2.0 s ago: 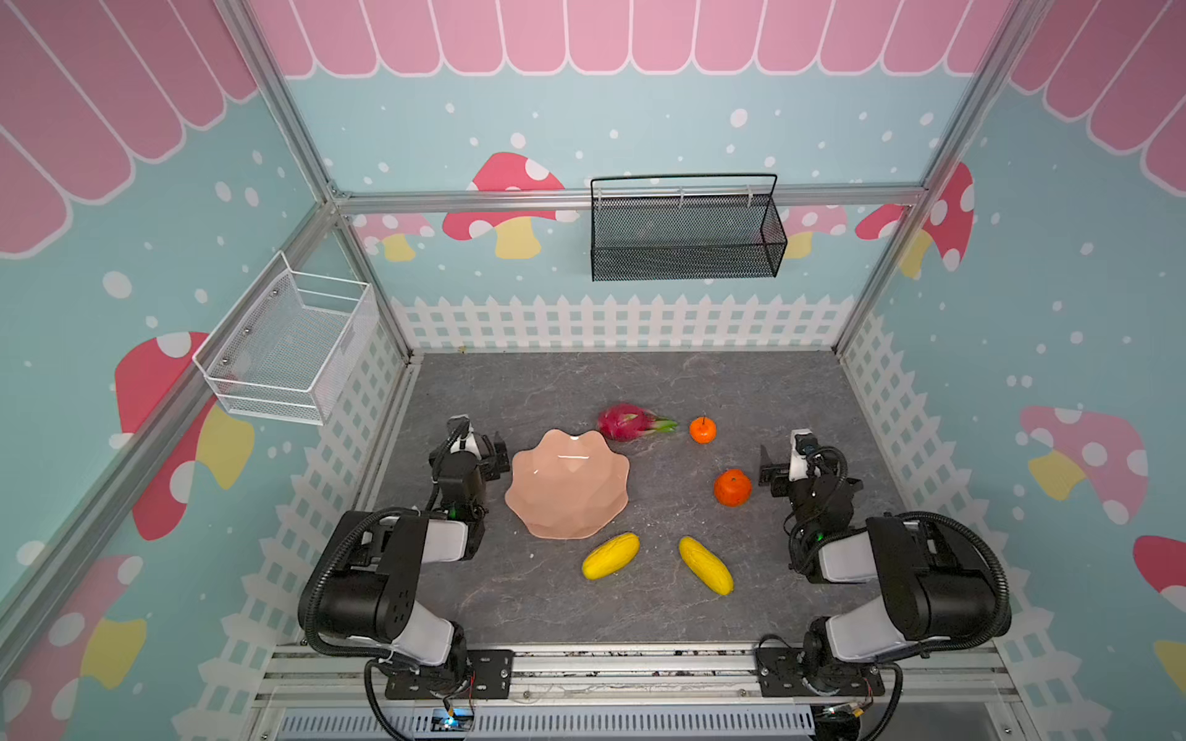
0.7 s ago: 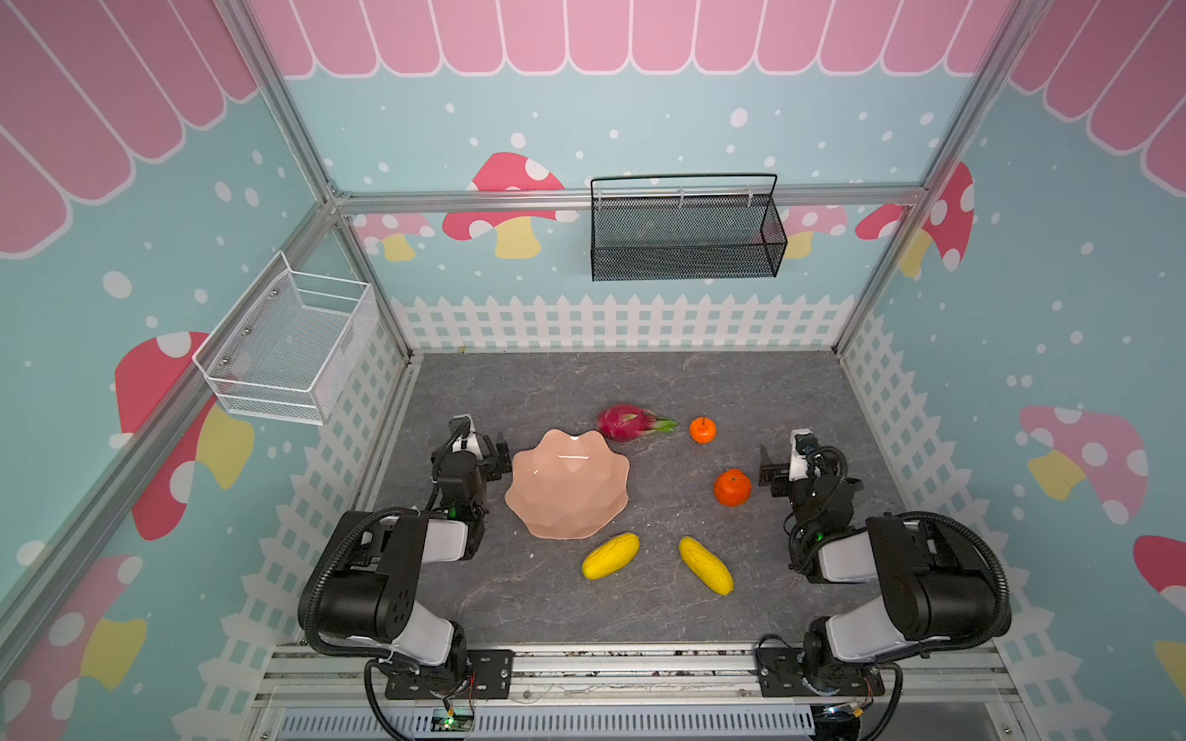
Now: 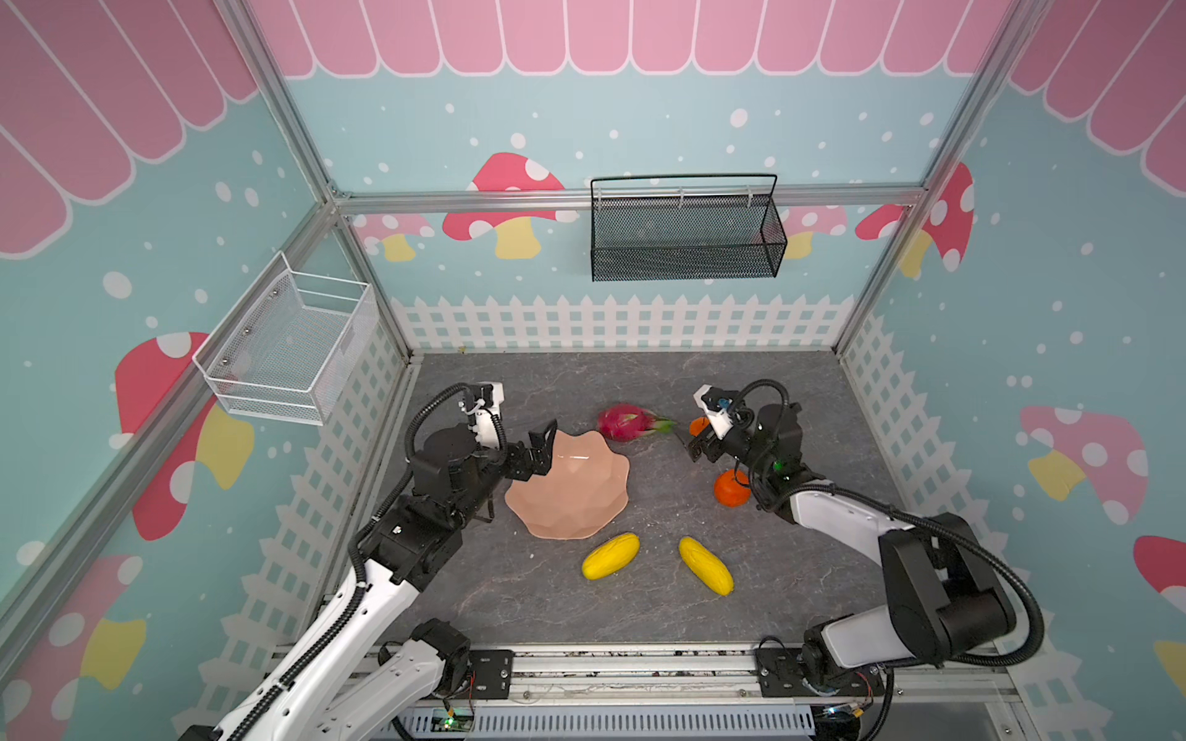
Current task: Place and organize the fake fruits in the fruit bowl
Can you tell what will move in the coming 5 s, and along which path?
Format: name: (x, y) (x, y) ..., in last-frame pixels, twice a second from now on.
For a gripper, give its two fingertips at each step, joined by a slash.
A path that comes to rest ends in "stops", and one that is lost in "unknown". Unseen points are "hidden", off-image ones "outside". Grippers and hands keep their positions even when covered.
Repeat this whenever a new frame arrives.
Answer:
pink dragon fruit: (630, 422) (630, 422) (628, 421) (623, 403) (595, 424) (576, 472) (563, 491) (568, 489) stops
robot's left gripper: (502, 416)/(554, 422) (521, 464)/(567, 481) (513, 463)/(557, 475) (511, 464)/(554, 475) (488, 467)/(536, 472) (491, 475)/(539, 480) (487, 474)/(535, 478) (485, 473)/(533, 477) (489, 474)/(536, 479) (518, 494)/(560, 512) (518, 496)/(561, 512)
robot's right gripper: (672, 424)/(705, 393) (626, 421)/(643, 385) (618, 434)/(631, 402) (614, 409)/(626, 386) (595, 436)/(605, 406) (571, 482)/(580, 451) (556, 501)/(563, 471) (556, 501)/(565, 462) (575, 504)/(587, 458) (612, 568)/(622, 518) (606, 573)/(612, 540)

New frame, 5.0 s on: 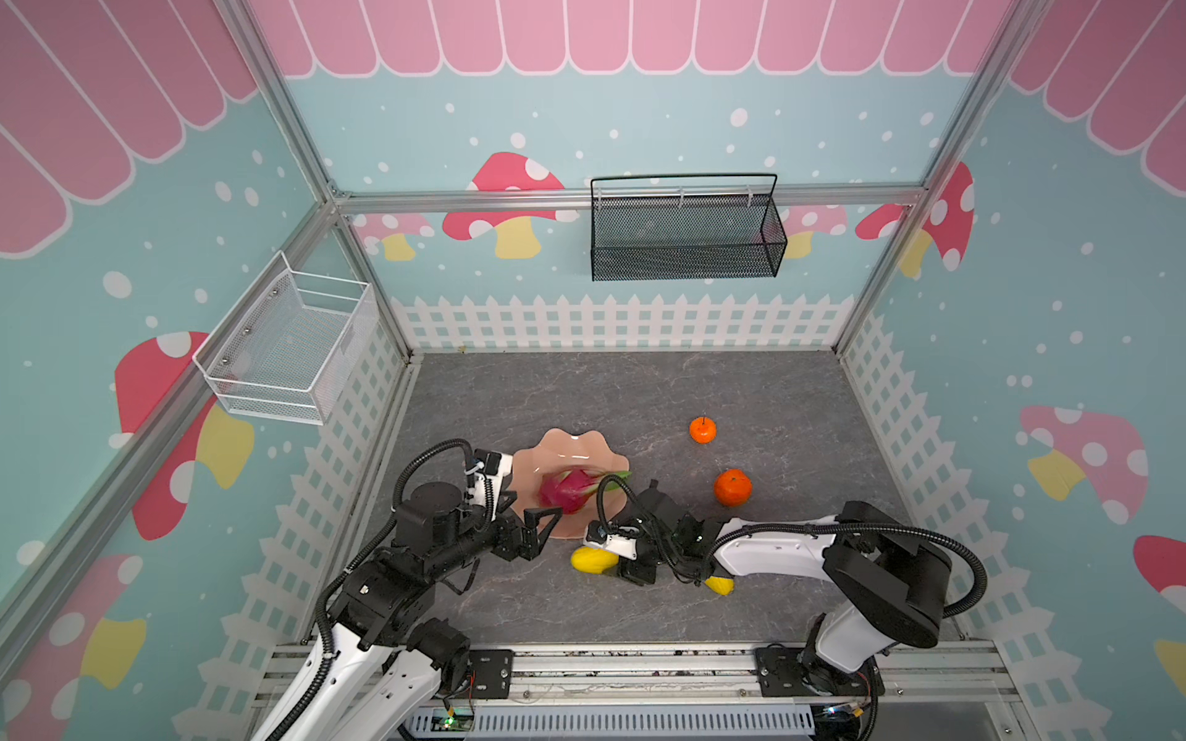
yellow mango: (602, 558) (584, 545) (577, 525) (576, 517) stops
yellow mango: (706, 565) (706, 565) (706, 565) (706, 565) (706, 565) (706, 566) (704, 572) (582, 480) (512, 482) (517, 488) (522, 492)
robot's left gripper: (517, 495)/(560, 511) (502, 492)/(547, 506) (499, 491)/(545, 505) (499, 491)/(545, 505) (530, 501)/(571, 518) (555, 525)/(591, 550) (551, 522)/(589, 546) (458, 490)/(512, 493) (413, 494)/(471, 482) stops
robot's right gripper: (605, 572)/(610, 541) (594, 559)/(595, 540) (578, 522)/(580, 501) (581, 527)/(584, 491) (640, 541)/(661, 509) (678, 557)/(710, 540) (692, 573)/(712, 565) (573, 490)/(586, 480) (502, 489)/(515, 479) (503, 491)/(520, 480) (504, 495)/(528, 478)

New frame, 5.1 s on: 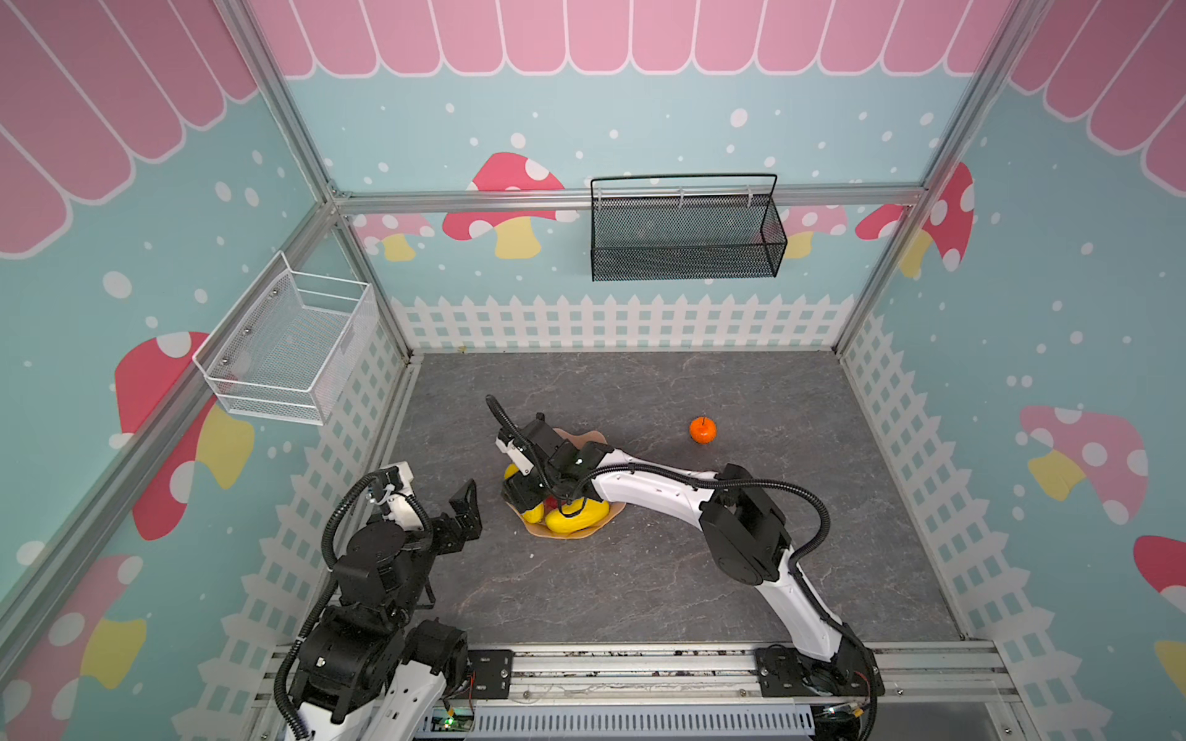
large orange: hidden hidden hidden hidden (693, 468) (610, 427) (593, 442) (591, 448) (590, 446) (581, 447) (556, 450)
robot's left gripper: (415, 494)/(472, 483) (433, 489)/(488, 484) (527, 502)/(566, 520) (528, 502)/(567, 522) (524, 500)/(565, 519) (513, 498)/(557, 514) stops
robot's right gripper: (504, 494)/(529, 477) (530, 476)/(560, 455) (704, 479)/(741, 480) (716, 487)/(753, 489) (699, 474)/(725, 472) (603, 434)/(624, 425) (586, 447)/(605, 438) (587, 456)/(606, 446) (582, 455)/(607, 442) (581, 451)/(607, 437) (644, 415)/(676, 409)

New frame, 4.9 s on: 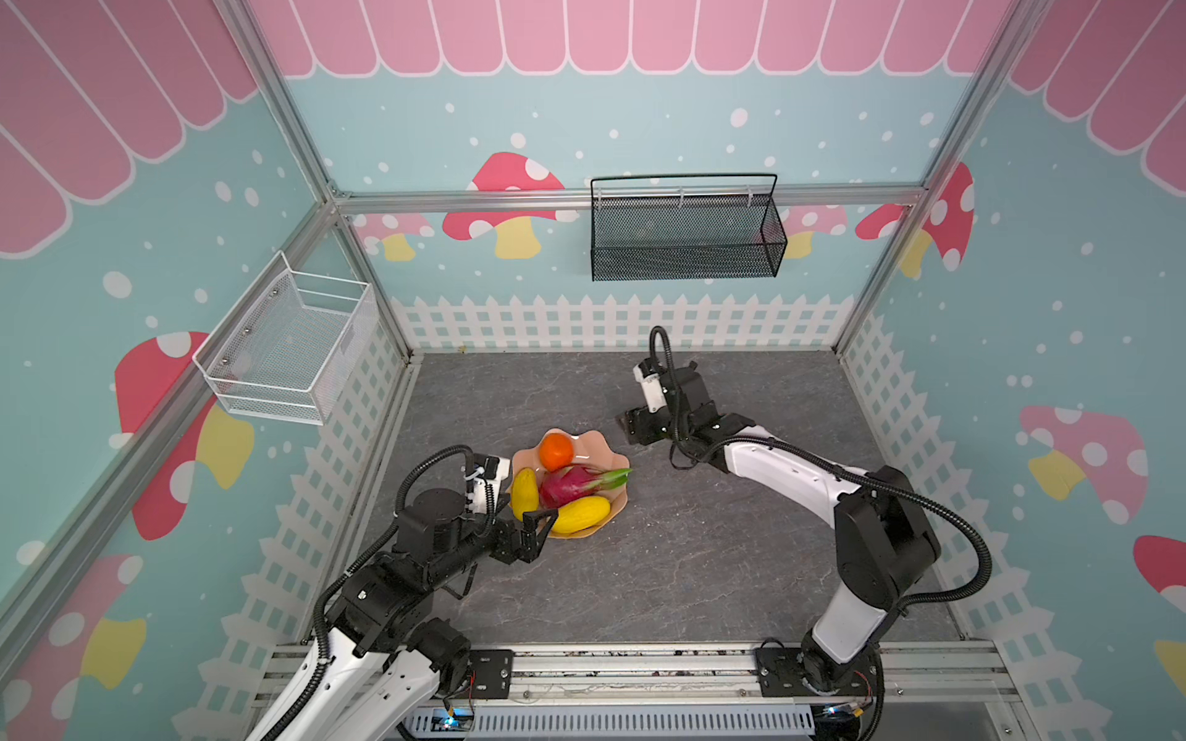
small orange with stem: hidden hidden (662, 424) (610, 432) (591, 445) stops
robot's left gripper: (511, 497)/(556, 513) (511, 498)/(556, 513) (512, 498)/(557, 513) (511, 497)/(556, 512) (510, 497)/(555, 513) (510, 497)/(555, 512) (510, 497)/(555, 512) (462, 482)/(516, 475) (414, 489)/(466, 469) (410, 473)/(458, 451) (446, 445)/(493, 436)
robot's right gripper: (618, 418)/(649, 408) (683, 431)/(718, 429) (684, 431)/(704, 428) (606, 441)/(623, 431) (588, 455)/(605, 443) (587, 462)/(608, 448) (595, 453)/(629, 432) (780, 473)/(832, 483) (782, 481)/(833, 487) (768, 458)/(817, 457) (758, 453)/(805, 447)

